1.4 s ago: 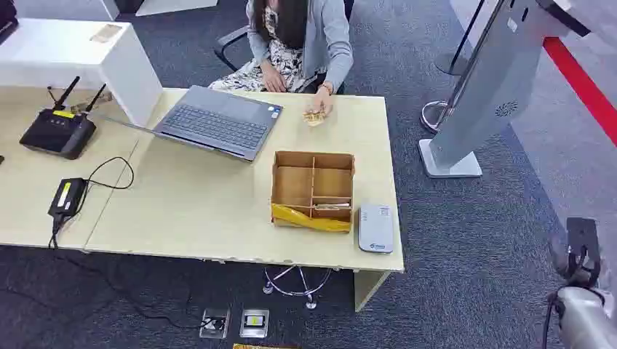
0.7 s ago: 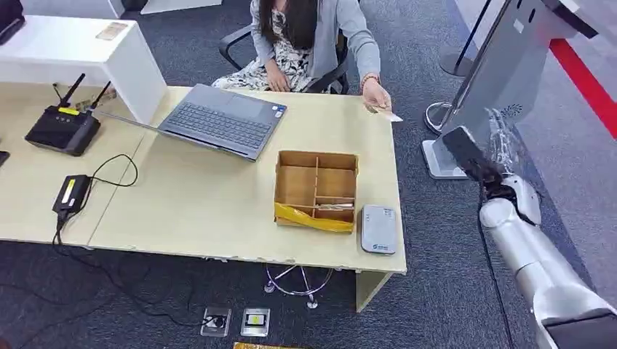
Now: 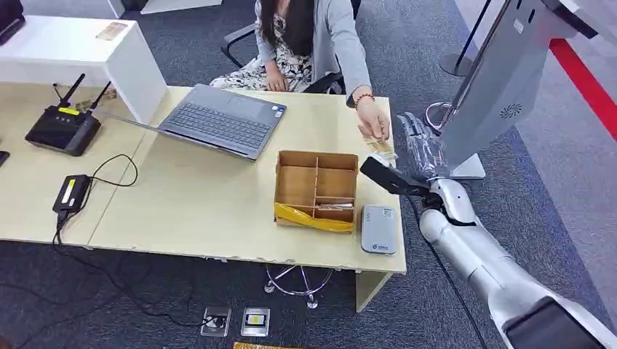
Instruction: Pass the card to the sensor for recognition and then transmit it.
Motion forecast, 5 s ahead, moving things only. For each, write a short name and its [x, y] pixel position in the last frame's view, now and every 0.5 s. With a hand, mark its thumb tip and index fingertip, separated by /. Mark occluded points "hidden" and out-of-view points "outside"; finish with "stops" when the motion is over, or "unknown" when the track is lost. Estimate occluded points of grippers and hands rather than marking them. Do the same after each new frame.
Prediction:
gold and white card: [383, 150] [385, 154] [388, 159] [391, 165] [393, 180] [395, 195] [410, 204] [415, 214] [421, 208] [411, 212] [406, 219]
five-fingered robot hand: [391, 157]/[400, 118] [390, 156]/[398, 131] [389, 156]/[396, 144] [389, 161]/[396, 157] [390, 176]/[398, 173] [390, 192]/[399, 187] [406, 201]/[414, 197] [410, 210]/[418, 206] [416, 204]/[425, 201] [406, 208]/[415, 204] [400, 215]/[409, 211]
human hand on the right: [379, 136]/[372, 140] [372, 136]/[372, 144] [366, 136]/[371, 147] [331, 113]/[335, 122] [279, 94]/[279, 101] stops

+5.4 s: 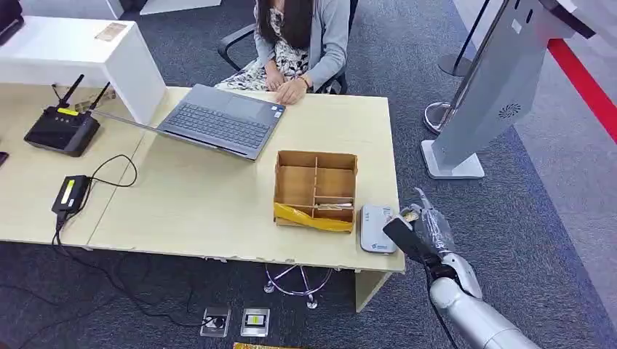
gold and white card: [407, 218] [411, 219] [410, 209] [398, 154] [367, 113] [353, 115] [337, 120] [314, 120] stops
five-fingered robot hand: [401, 213]/[410, 210] [405, 214]/[414, 211] [404, 205]/[413, 201] [391, 150]/[400, 145] [361, 109]/[370, 102] [347, 111]/[356, 104] [351, 139]/[361, 118] [360, 174]/[372, 131] [371, 199]/[381, 145] [357, 223]/[362, 167] [342, 236]/[341, 181]
human hand on the right: [279, 94]/[279, 101] [279, 94]/[279, 101] [279, 95]/[279, 102] [305, 93]/[306, 100] [315, 93]/[320, 108] [324, 103]/[333, 122] [324, 109]/[332, 122] [302, 99]/[304, 105] [266, 67]/[261, 76] [261, 66]/[256, 75] [261, 66]/[256, 75]

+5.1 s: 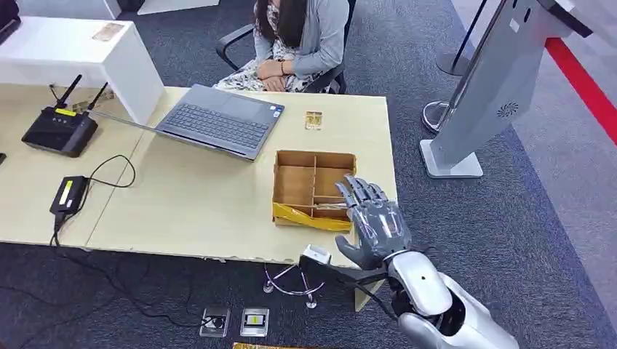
gold patterned card: [334, 205] [334, 205] [334, 205] [334, 205] [334, 205] [334, 205] [334, 205] [334, 205] [334, 205] [332, 208] [328, 189]
five-fingered robot hand: [338, 238]/[337, 184] [325, 230]/[324, 175] [317, 224]/[318, 173] [317, 223]/[319, 175] [318, 226]/[322, 179] [320, 228]/[323, 182] [322, 228]/[324, 183] [324, 225]/[325, 187] [326, 221]/[326, 192] [331, 213]/[329, 199] [327, 187]/[328, 178]
human hand on the right: [261, 66]/[256, 75] [259, 60]/[255, 68] [273, 20]/[269, 20] [279, 4]/[274, 0] [279, 4]/[275, 0] [279, 4]/[275, 0] [279, 4]/[275, 0] [278, 4]/[274, 0] [267, 6]/[260, 1] [263, 39]/[257, 43] [265, 47]/[260, 53]

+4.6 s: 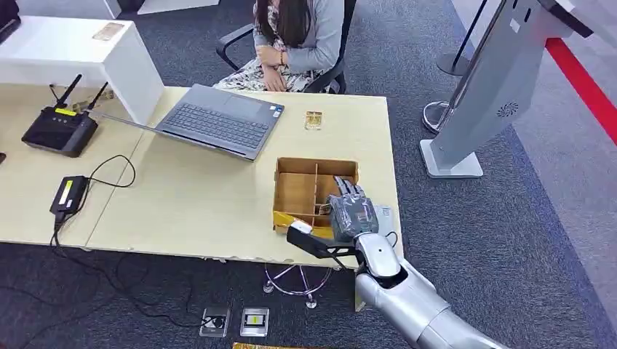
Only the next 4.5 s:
gold patterned card: [332, 209] [327, 184] [322, 158] [307, 138] [311, 143] [296, 122] [303, 122] [302, 121] [302, 121] [307, 125]
five-fingered robot hand: [332, 211]/[330, 201] [325, 181]/[327, 173] [319, 152]/[324, 145] [300, 133]/[306, 126] [308, 141]/[312, 131] [300, 157]/[314, 113] [344, 135]/[366, 110] [505, 172]/[528, 157] [536, 249]/[558, 245] outside
human hand on the right: [263, 47]/[257, 53] [266, 46]/[260, 53] [268, 45]/[263, 52] [292, 93]/[291, 112] [304, 125]/[309, 137] [304, 112]/[308, 121] [300, 115]/[308, 124] [311, 158]/[324, 161] [297, 118]/[305, 129] [303, 119]/[309, 128]

